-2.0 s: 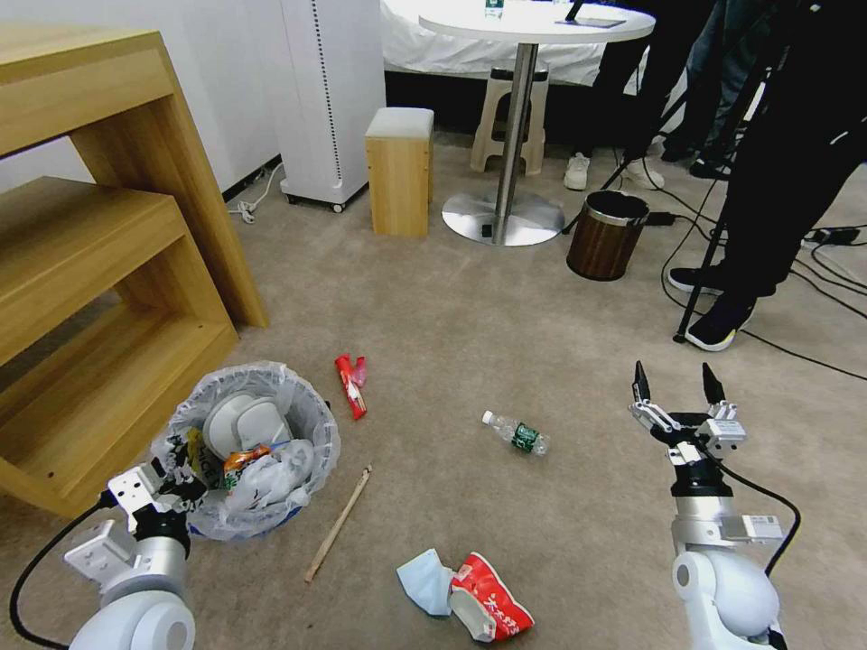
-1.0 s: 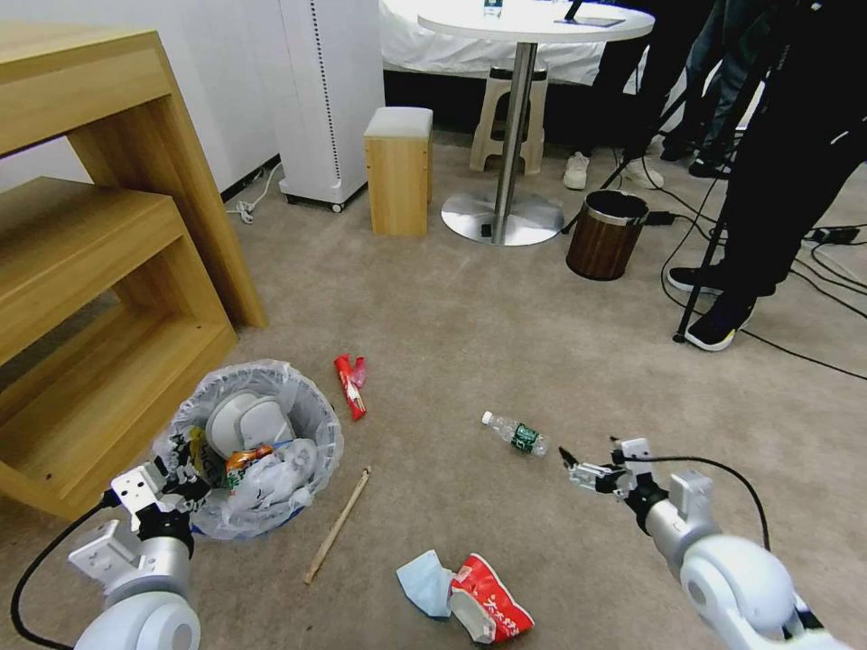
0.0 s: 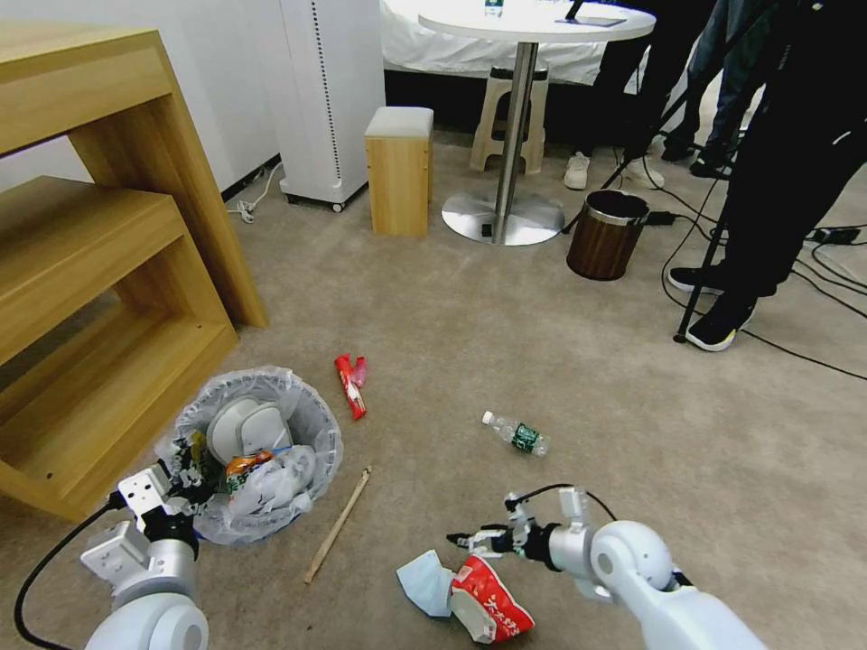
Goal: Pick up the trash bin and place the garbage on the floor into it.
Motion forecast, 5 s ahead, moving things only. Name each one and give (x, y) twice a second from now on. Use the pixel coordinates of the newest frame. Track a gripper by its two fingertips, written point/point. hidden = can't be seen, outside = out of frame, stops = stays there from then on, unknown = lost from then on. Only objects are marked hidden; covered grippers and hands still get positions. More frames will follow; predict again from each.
trash bin with plastic liner: (252, 455) (253, 455) (255, 454) (256, 452) (256, 452) (250, 456) (260, 458) (267, 455) (273, 451) (280, 450) (286, 448)
red and white paper bag: (489, 599) (489, 599) (490, 601) (495, 611) (496, 600) (479, 503) (411, 385) (349, 336) (317, 357) (301, 394) (293, 423)
robot's left gripper: (188, 455)/(188, 455) (190, 455)/(191, 455) (190, 454)/(190, 454) (193, 453)/(194, 452) (194, 452)/(195, 452) (184, 455)/(185, 454) (196, 456)/(197, 456) (200, 453)/(201, 453) (223, 450)/(224, 449) stops
robot's right gripper: (486, 528)/(451, 537) (489, 580)/(452, 599) (477, 593)/(446, 612) (480, 612)/(469, 620) (486, 604)/(486, 604) (489, 526)/(488, 526) (444, 411)/(444, 411) (351, 317)/(351, 317) (303, 354)/(303, 354) (294, 408)/(294, 408) (304, 406)/(293, 419)

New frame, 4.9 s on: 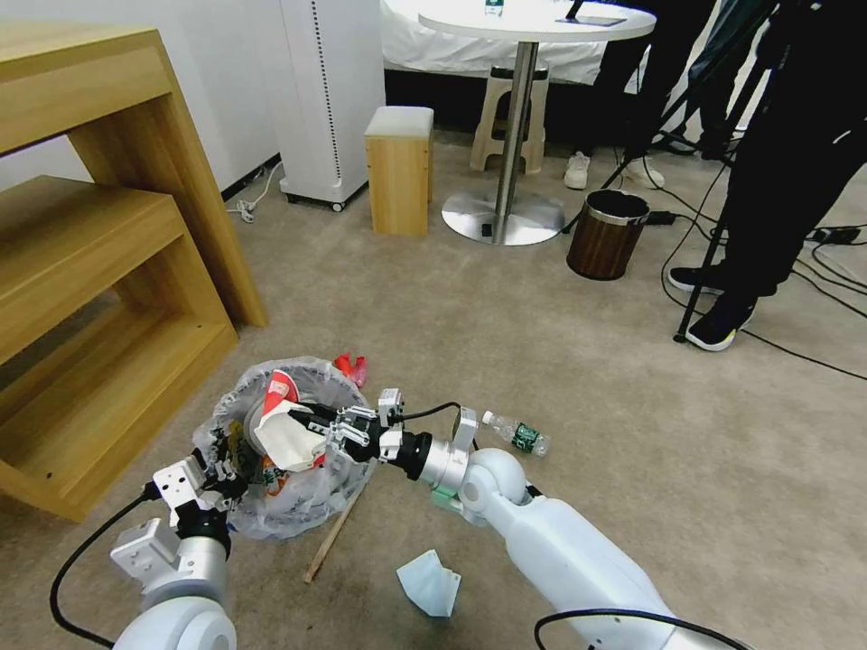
trash bin with plastic liner: (286, 448) (287, 449) (280, 445) (274, 444) (269, 448) (262, 453) (255, 458) (257, 455) (259, 454) (263, 463) (268, 470)
red and white paper bag: (289, 424) (312, 420) (313, 413) (309, 412) (303, 415) (296, 420) (289, 424) (291, 422) (293, 421) (296, 429) (302, 436)
light blue face mask: (428, 584) (428, 584) (428, 584) (428, 584) (428, 584) (428, 584) (428, 584) (428, 584) (426, 575) (392, 528) (343, 471)
robot's left gripper: (224, 445)/(225, 444) (225, 445)/(225, 445) (225, 444)/(226, 443) (209, 441)/(210, 440) (206, 441)/(207, 441) (187, 458)/(188, 458) (186, 458)/(187, 458) (190, 452)/(191, 451) (193, 451)/(194, 450) (197, 459)/(197, 459) (208, 467)/(209, 466)
robot's right gripper: (301, 408)/(293, 418) (357, 354)/(325, 375) (393, 334)/(357, 362) (481, 477)/(439, 494) (492, 534)/(448, 546) (483, 549)/(440, 557) (459, 560)/(421, 567) (444, 587)/(425, 592) (441, 584)/(441, 585) (403, 505)/(403, 505) (353, 483)/(353, 483)

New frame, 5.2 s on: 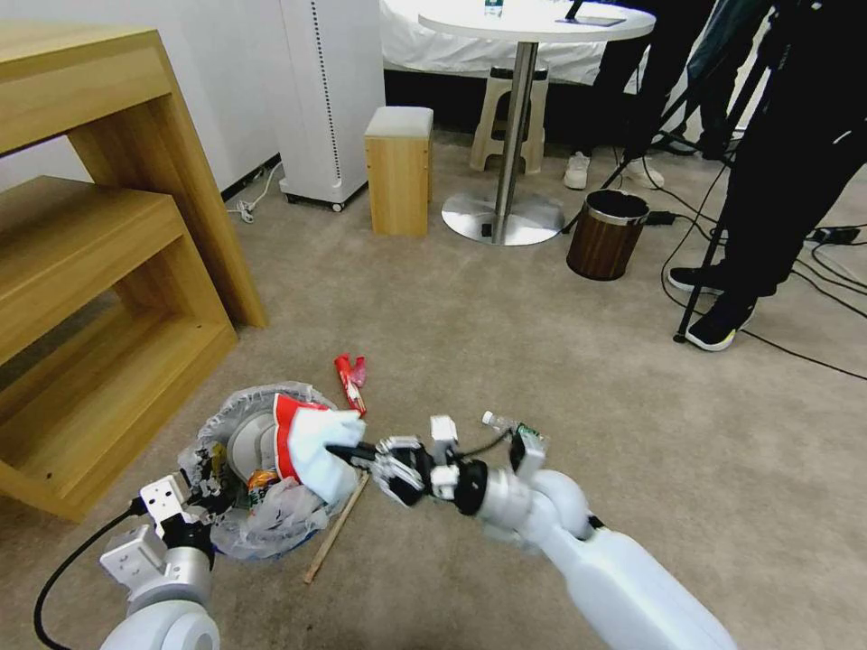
trash bin with plastic liner: (270, 471) (272, 470) (275, 467) (264, 459) (253, 450) (237, 440) (221, 441) stops
red and white paper bag: (305, 437) (308, 437) (309, 436) (299, 426) (289, 416) (274, 406) (255, 406) (259, 412) stops
light blue face mask: (325, 451) (286, 418) (287, 425) (275, 423) (263, 422) (248, 413) (226, 413) stops
wooden stick: (339, 524) (339, 524) (339, 524) (339, 524) (339, 524) (339, 524) (339, 524) (339, 524) (366, 524) stops
plastic water bottle with green label: (518, 433) (518, 433) (518, 433) (518, 433) (518, 433) (518, 433) (518, 433) (518, 433) (541, 434) stops
robot's left gripper: (209, 466)/(209, 466) (210, 465)/(211, 464) (211, 463)/(212, 462) (207, 459)/(208, 459) (185, 448)/(186, 448) (168, 440)/(168, 440) (152, 444)/(152, 443) (158, 446)/(159, 446) stops
robot's right gripper: (327, 445)/(327, 445) (287, 409)/(287, 410) (286, 412)/(282, 416) (328, 388)/(309, 421) (577, 294)/(524, 306) (718, 347)/(651, 346) (730, 351)/(662, 348) (717, 353)/(650, 352) (710, 353)/(644, 352) (703, 352)/(638, 352) (695, 354)/(630, 354)

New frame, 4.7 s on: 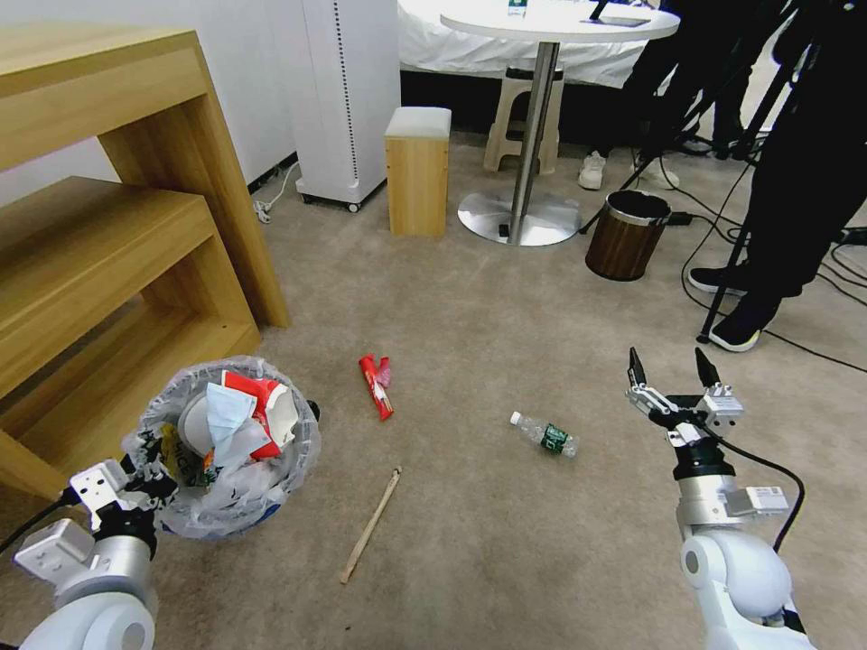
red and white paper bag: (259, 413) (259, 413) (267, 411) (269, 412) (271, 413) (270, 413) (268, 415) (269, 418) (272, 422) stops
light blue face mask: (230, 418) (230, 418) (239, 416) (241, 418) (244, 419) (243, 419) (240, 421) (242, 424) (245, 427) stops
wooden stick: (371, 525) (370, 530) (369, 544) (368, 547) (368, 547) (368, 547) (368, 547) (368, 547) (368, 547) (368, 547) (384, 547)
robot's right gripper: (699, 352)/(633, 352) (693, 354)/(628, 355) (640, 378)/(582, 374) (483, 433)/(444, 416) (415, 486)/(377, 466) (415, 523)/(374, 506) (429, 525)/(384, 515) (431, 517)/(387, 520) (408, 517)/(367, 522) (394, 516)/(369, 518) (395, 514)/(382, 514)

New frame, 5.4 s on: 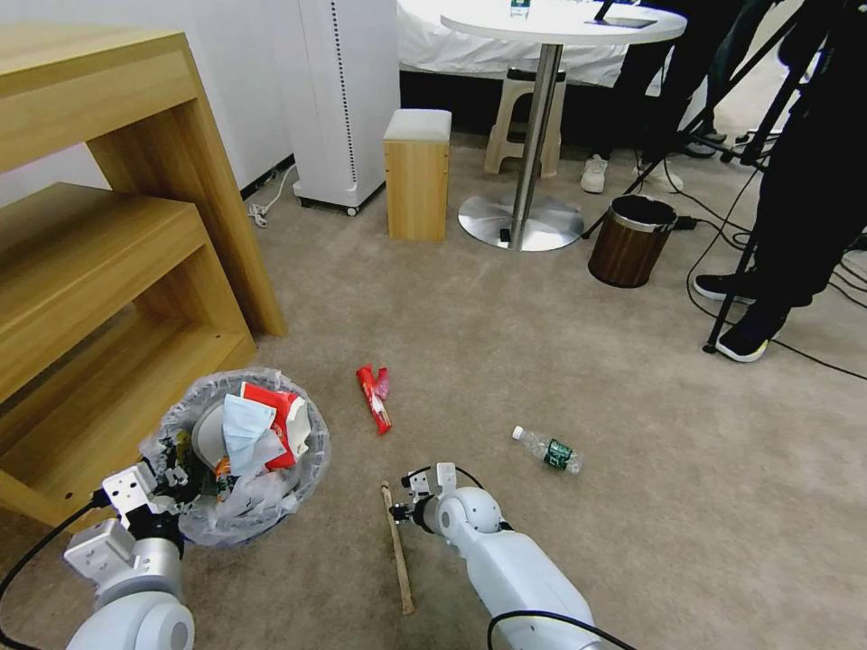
trash bin with plastic liner: (238, 458) (238, 458) (252, 466) (277, 470) (306, 464) (305, 458) (290, 456) (275, 454) (260, 451) (250, 451) (249, 451)
red and white paper bag: (274, 425) (274, 425) (287, 434) (313, 439) (341, 438) (339, 433) (324, 428) (309, 424) (293, 420) (283, 420) (282, 420)
light blue face mask: (249, 431) (249, 431) (262, 439) (287, 443) (317, 440) (311, 435) (290, 432) (272, 431) (253, 428) (241, 428) (239, 428)
wooden stick: (397, 547) (404, 508) (347, 427) (294, 381) (264, 395) (253, 441) (252, 481) (249, 488) (236, 486) (226, 486) (224, 487)
robot's left gripper: (173, 454)/(173, 454) (174, 455)/(174, 455) (188, 465)/(189, 464) (211, 464)/(212, 464) (250, 452)/(251, 451) (246, 451)/(247, 451) (234, 449)/(234, 448) (193, 454)/(194, 454) (193, 452)/(194, 451) (186, 452)/(187, 451) (183, 449)/(184, 449)
robot's right gripper: (394, 509)/(394, 509) (393, 466)/(393, 466) (322, 384)/(322, 385) (294, 337)/(294, 337) (246, 400)/(246, 400) (273, 390)/(268, 412) (308, 372)/(297, 435) (439, 286)/(392, 301) (583, 328)/(531, 331) (652, 367)/(596, 366) (654, 372)/(598, 371)

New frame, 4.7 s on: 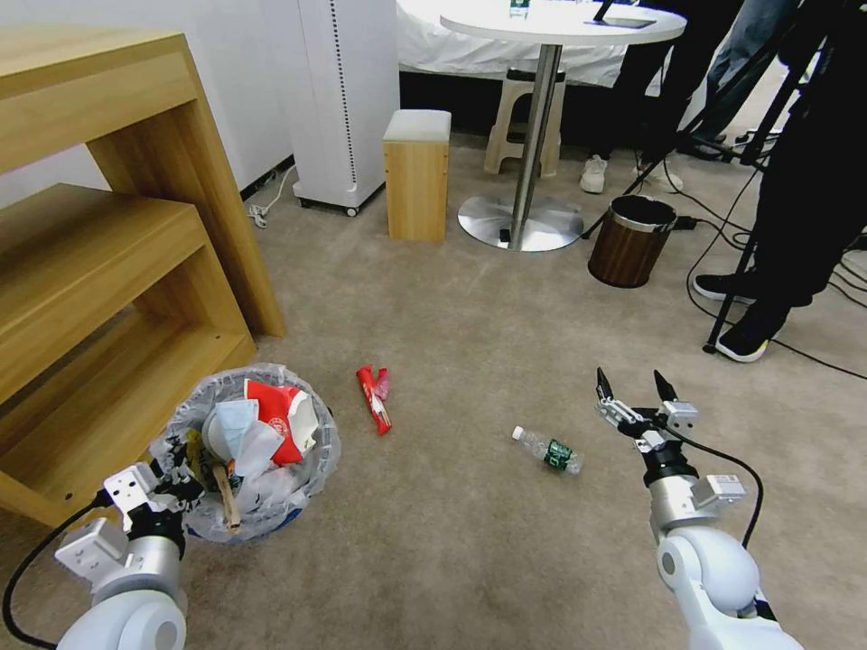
trash bin with plastic liner: (248, 452) (249, 451) (247, 452) (245, 452) (238, 455) (241, 456) (241, 458) (241, 458) (241, 458) (263, 466) (282, 459)
red and white paper bag: (280, 421) (283, 418) (281, 419) (279, 420) (272, 424) (276, 425) (278, 427) (278, 427) (278, 427) (297, 435) (316, 433)
light blue face mask: (238, 429) (240, 427) (237, 427) (234, 428) (228, 431) (232, 432) (233, 433) (233, 433) (233, 433) (256, 443) (276, 443)
wooden stick: (224, 487) (225, 486) (222, 487) (219, 489) (214, 493) (218, 493) (218, 494) (218, 494) (218, 494) (237, 501) (256, 495)
plastic water bottle with green label: (549, 451) (553, 474) (557, 492) (561, 509) (561, 509) (565, 512) (570, 510) (574, 508) (568, 505) (442, 410) (356, 402)
robot's left gripper: (183, 453)/(184, 452) (184, 450)/(184, 450) (180, 450)/(181, 449) (177, 451)/(178, 450) (171, 455)/(172, 454) (176, 456)/(176, 456) (174, 457)/(175, 456) (177, 456)/(177, 456) (177, 456)/(177, 456) (204, 461)/(205, 461) (226, 449)/(226, 449)
robot's right gripper: (657, 374)/(600, 371) (654, 371)/(597, 370) (628, 375)/(574, 378) (576, 473)/(537, 496) (580, 515)/(548, 547) (589, 494)/(557, 525) (601, 506)/(570, 539) (613, 507)/(594, 530) (597, 503)/(586, 515) (449, 398)/(439, 415) (325, 374)/(316, 392)

